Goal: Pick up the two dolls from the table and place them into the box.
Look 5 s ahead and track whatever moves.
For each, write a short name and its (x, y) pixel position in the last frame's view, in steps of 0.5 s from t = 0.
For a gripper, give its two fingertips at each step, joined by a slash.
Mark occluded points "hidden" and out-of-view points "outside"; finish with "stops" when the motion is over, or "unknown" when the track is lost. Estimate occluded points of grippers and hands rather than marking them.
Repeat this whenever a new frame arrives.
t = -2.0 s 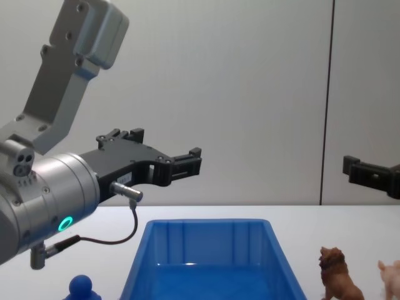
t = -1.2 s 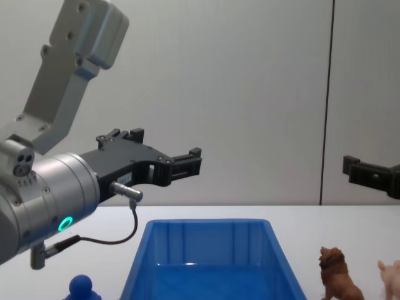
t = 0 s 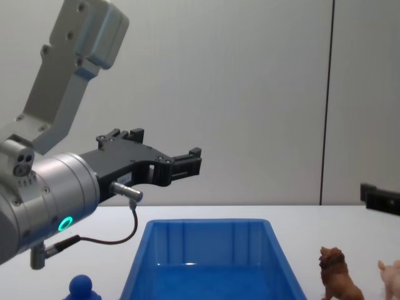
pink toy pig: (395, 281) (395, 281) (395, 281) (393, 267) (391, 244) (365, 214) (336, 196) hidden hidden hidden hidden
robot's right gripper: (363, 196)/outside (374, 245)/outside (380, 287)/outside outside (396, 286)/outside (364, 232)/(385, 228) (301, 216)/(320, 211) (227, 232)/(252, 224) (203, 245)/(248, 231) (241, 231)/(290, 216) (306, 241)/(359, 226)

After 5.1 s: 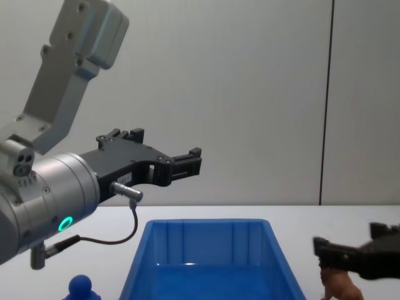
brown toy lion: (339, 279) (339, 279) (339, 279) (333, 270) (313, 233) (281, 219) (250, 272) (244, 290) stops
robot's left gripper: (140, 137)/(193, 157) (140, 137)/(193, 157) (140, 137)/(193, 157) (140, 137)/(193, 157) (140, 137)/(193, 157) (140, 137)/(193, 157) (140, 137)/(193, 157) (140, 137)/(194, 157) (140, 137)/(193, 157) (140, 138)/(193, 157) (114, 155)/(168, 172)
robot's right gripper: (316, 248)/(369, 233) (332, 280)/(386, 266) outside/(362, 291) outside/(345, 296) (315, 249)/(332, 245) (265, 205)/(281, 202) (220, 221)/(247, 215) (229, 217)/(279, 206) (289, 205)/(344, 195) (325, 203)/(383, 194) (337, 203)/(396, 194)

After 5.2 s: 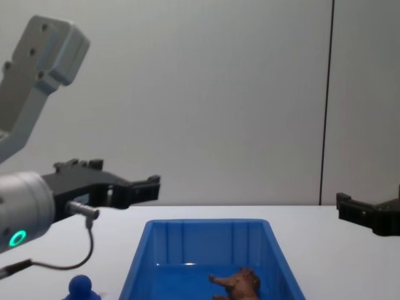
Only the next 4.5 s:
blue toy duck: (81, 294) (81, 294) (81, 294) (81, 294) (82, 293) (86, 281) (107, 230) (154, 201) (187, 247) (200, 265)
robot's left gripper: (98, 169)/(151, 185) (71, 204)/(124, 219) (55, 237)/(108, 252) (58, 260)/(105, 273) (70, 283)/(94, 290) (79, 270)/(92, 274) (101, 221)/(110, 223) (147, 190)/(155, 192) (170, 181)/(200, 189) (171, 177)/(218, 190)

